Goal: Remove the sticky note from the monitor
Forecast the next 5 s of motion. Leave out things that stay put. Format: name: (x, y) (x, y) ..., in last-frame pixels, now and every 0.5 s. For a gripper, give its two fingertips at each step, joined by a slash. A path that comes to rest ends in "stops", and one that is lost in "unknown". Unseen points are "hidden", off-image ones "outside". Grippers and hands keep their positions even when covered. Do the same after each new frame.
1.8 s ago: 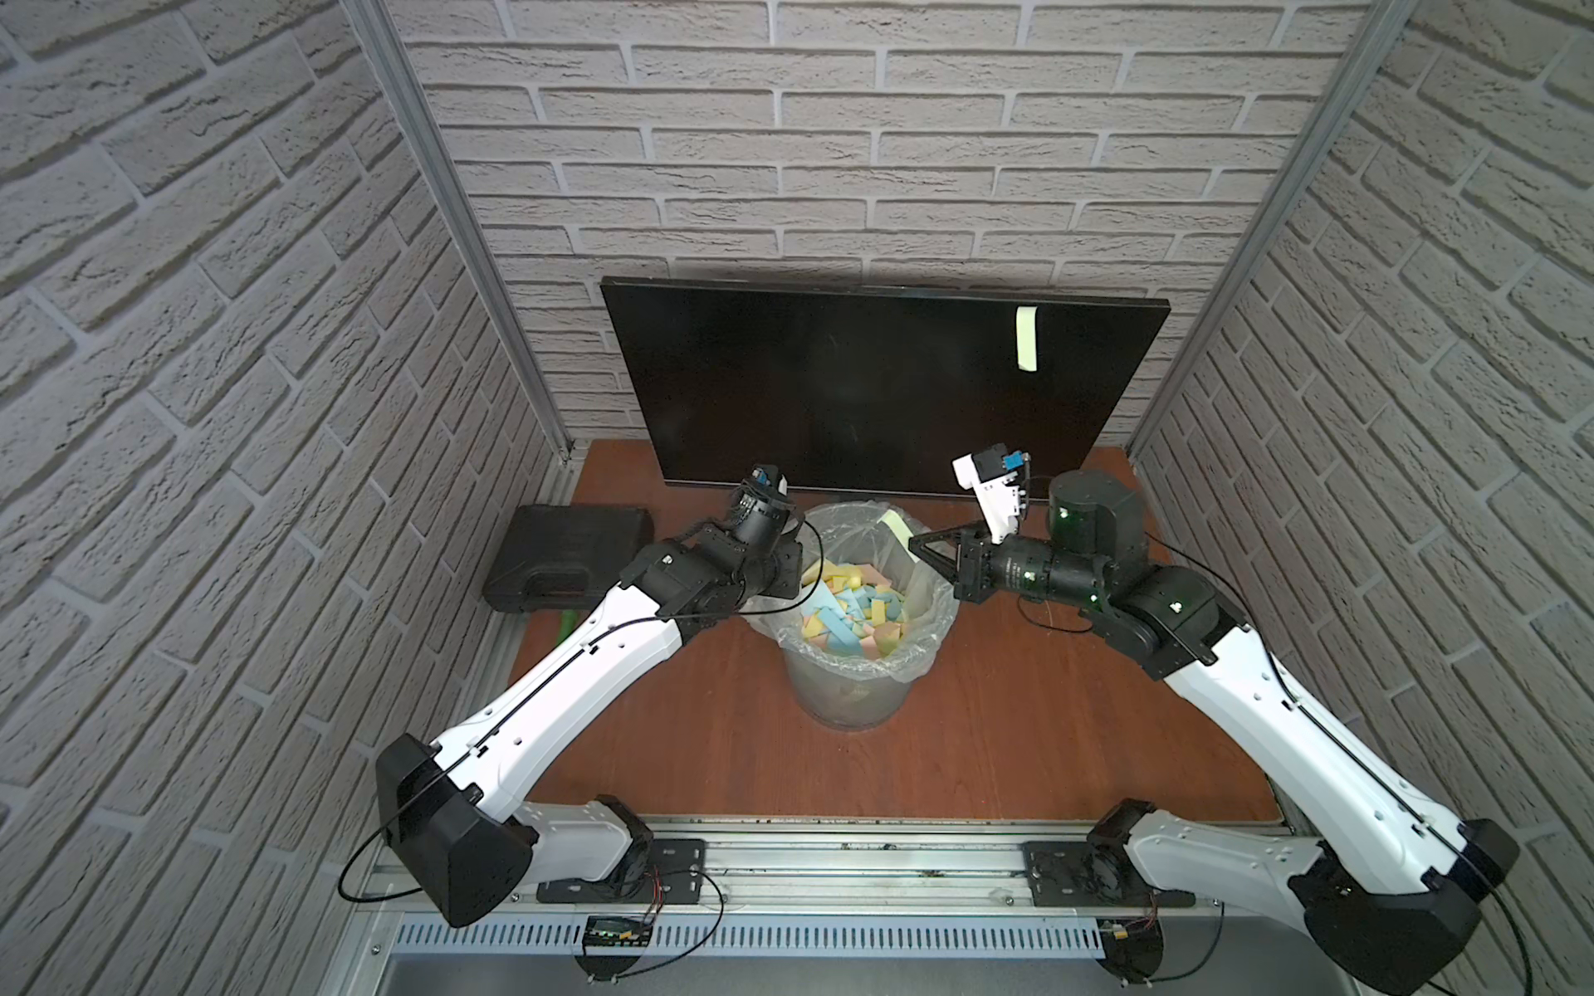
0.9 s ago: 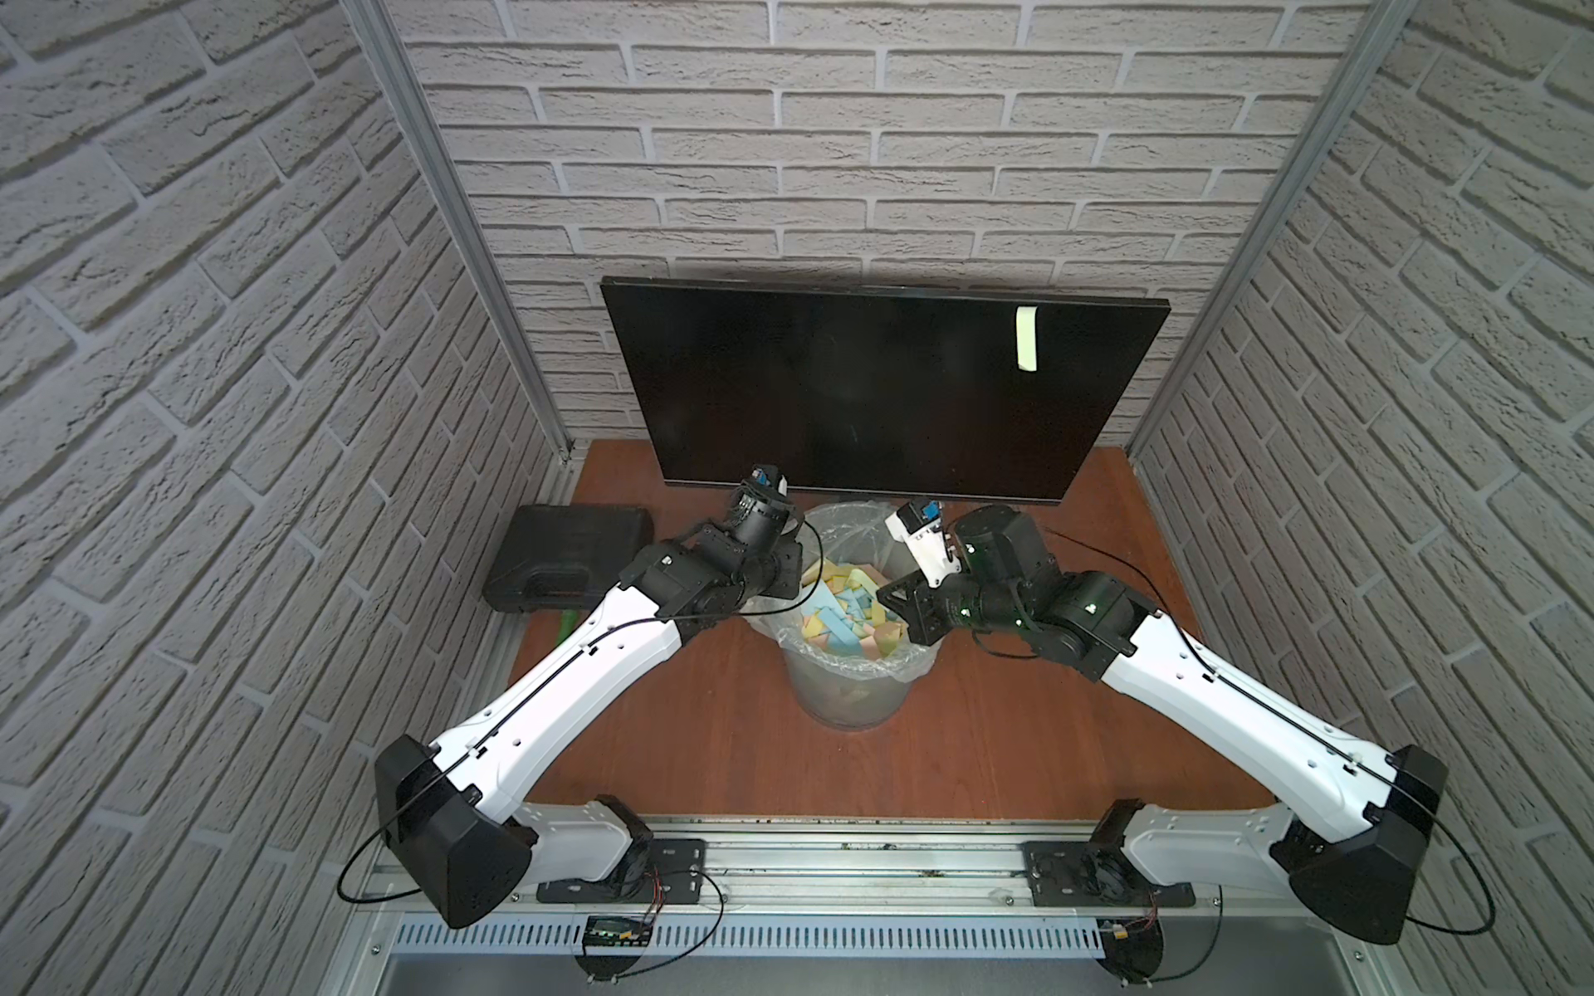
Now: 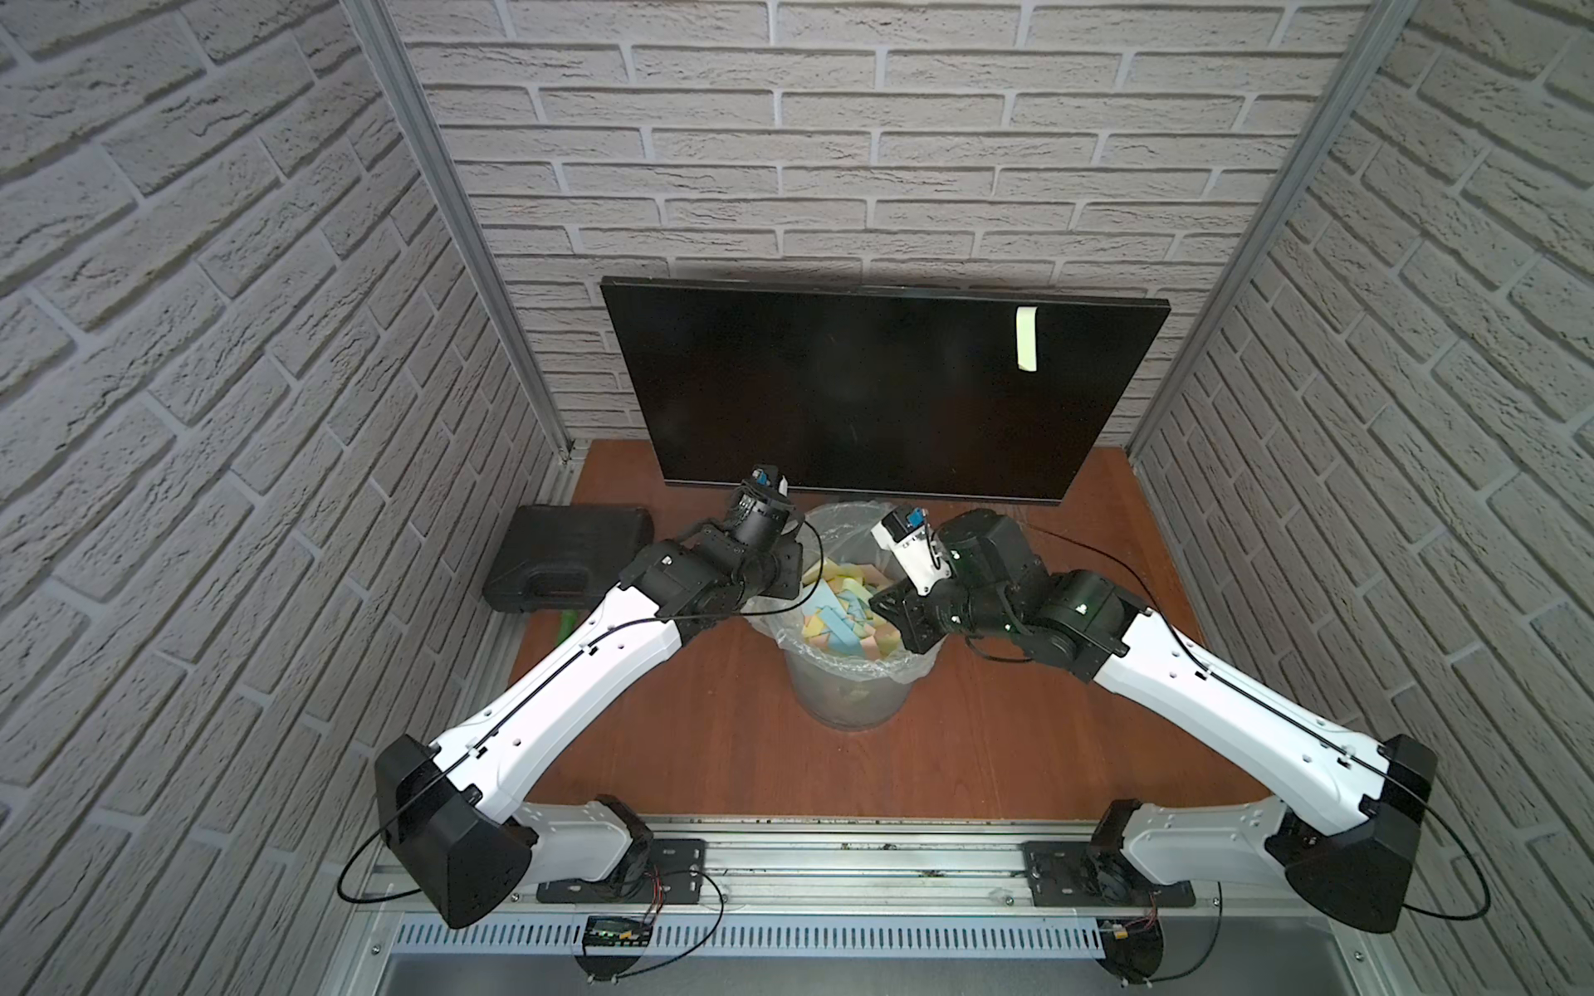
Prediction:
right gripper: (869, 598)/(872, 605) (859, 583)/(864, 595) (854, 555)/(859, 568) (948, 474)/(951, 487) (1010, 421)/(1010, 431) (1026, 382)/(1023, 392) (1026, 356)/(1021, 366) stops

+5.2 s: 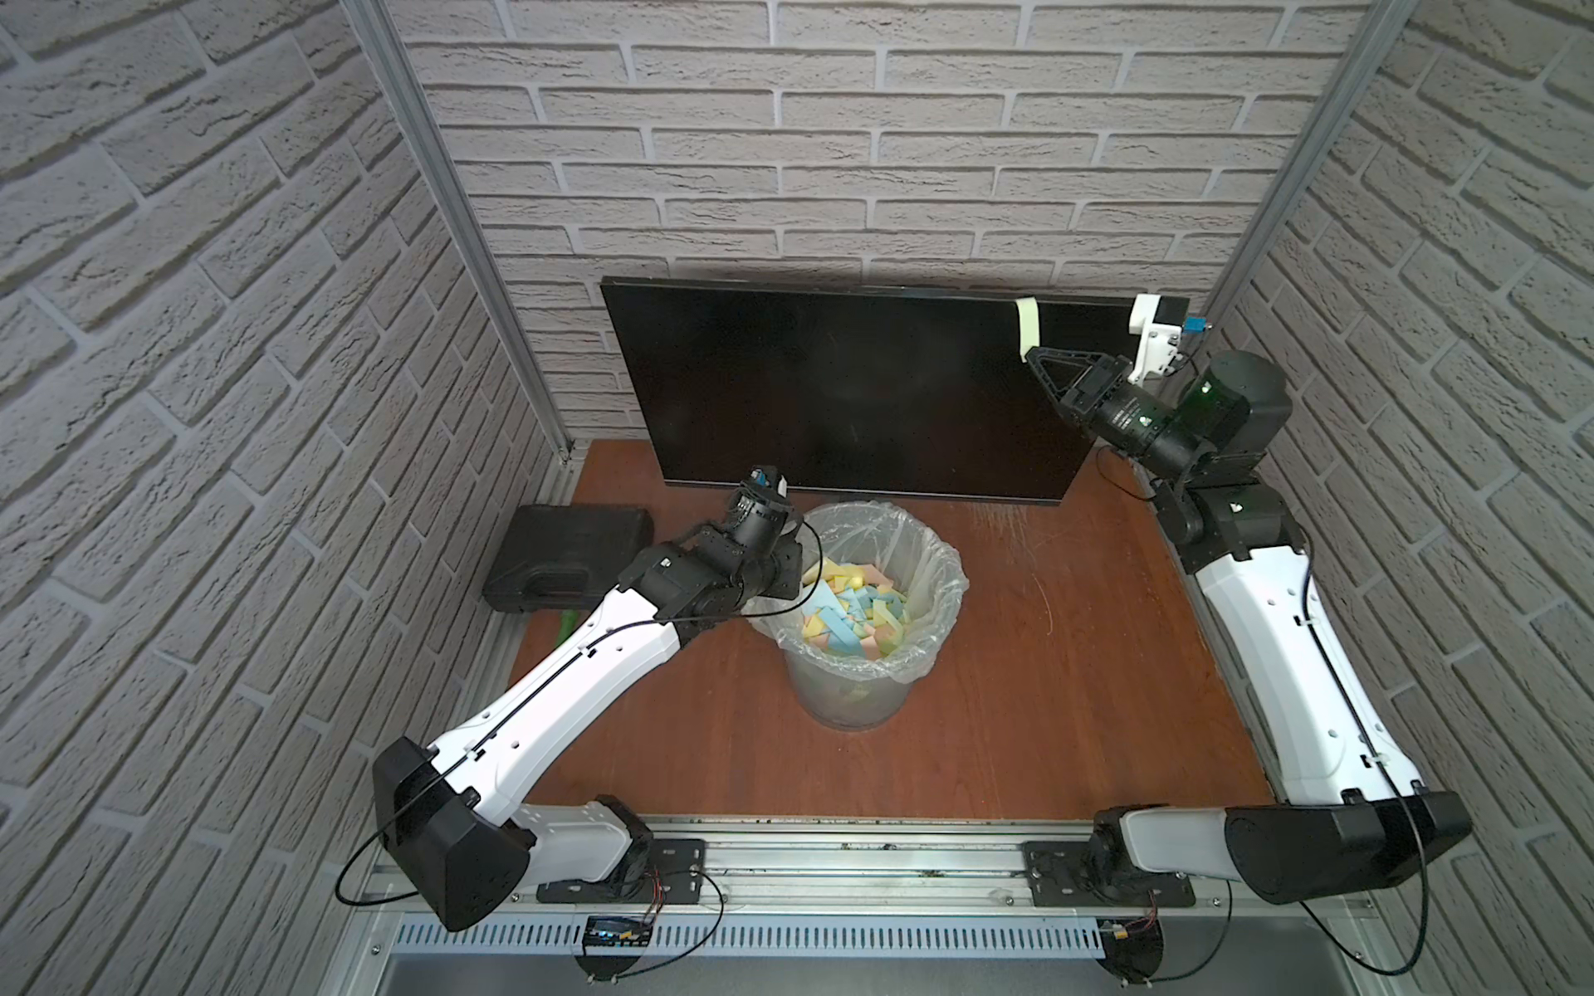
pale yellow sticky note: (1029, 329) (1010, 361) (978, 410) (886, 544) (852, 578) (836, 575) (827, 572) stops
left gripper: (800, 580)/(790, 590) (800, 580)/(790, 590) (800, 580)/(790, 590) (800, 580)/(790, 590) (800, 580)/(790, 590) (800, 582)/(786, 590) (802, 585)/(777, 588) (792, 577)/(755, 574) (750, 559)/(707, 556) (710, 573)/(666, 571) (696, 593)/(654, 591)
right gripper: (1031, 349)/(1029, 354) (1015, 383)/(1013, 388) (987, 433)/(985, 438) (902, 559)/(902, 564) (865, 586)/(865, 591) (854, 578)/(858, 589) (862, 564)/(871, 581) (876, 555)/(886, 573) (918, 556)/(927, 576) (1010, 571)/(1017, 596) (1041, 606)/(1047, 634)

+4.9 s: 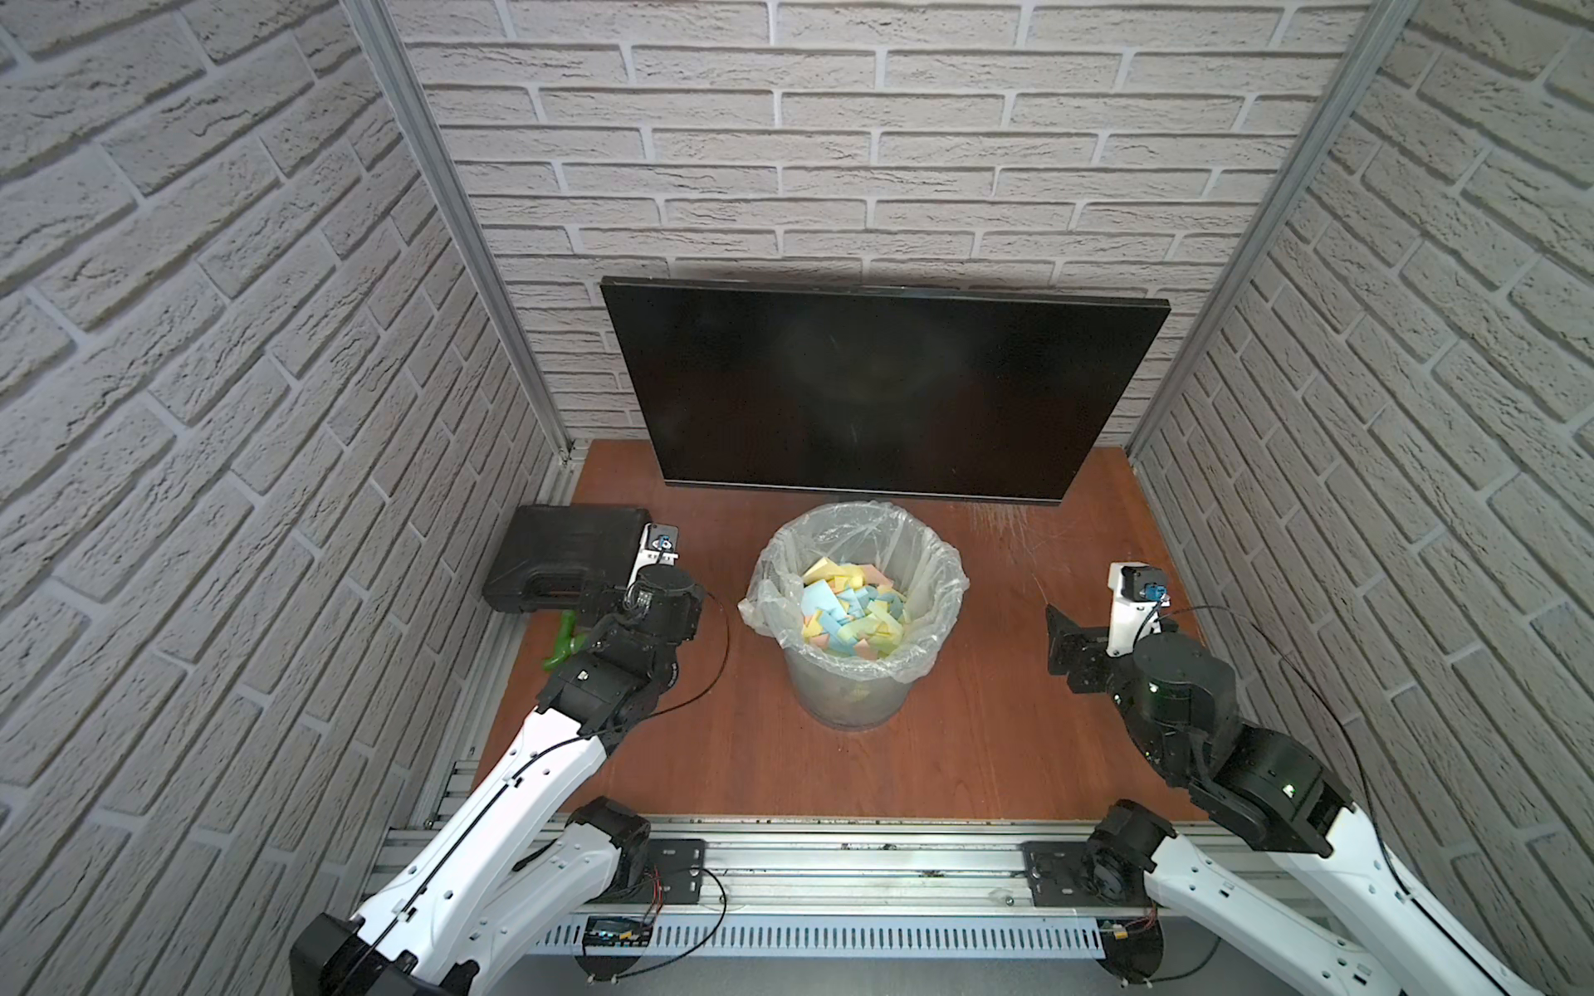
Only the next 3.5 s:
right gripper: (1046, 605)/(1051, 632) (1011, 615)/(1019, 642) (1001, 608)/(1009, 637) (993, 602)/(1000, 629) (1001, 588)/(1017, 606) (995, 585)/(1021, 597) stops

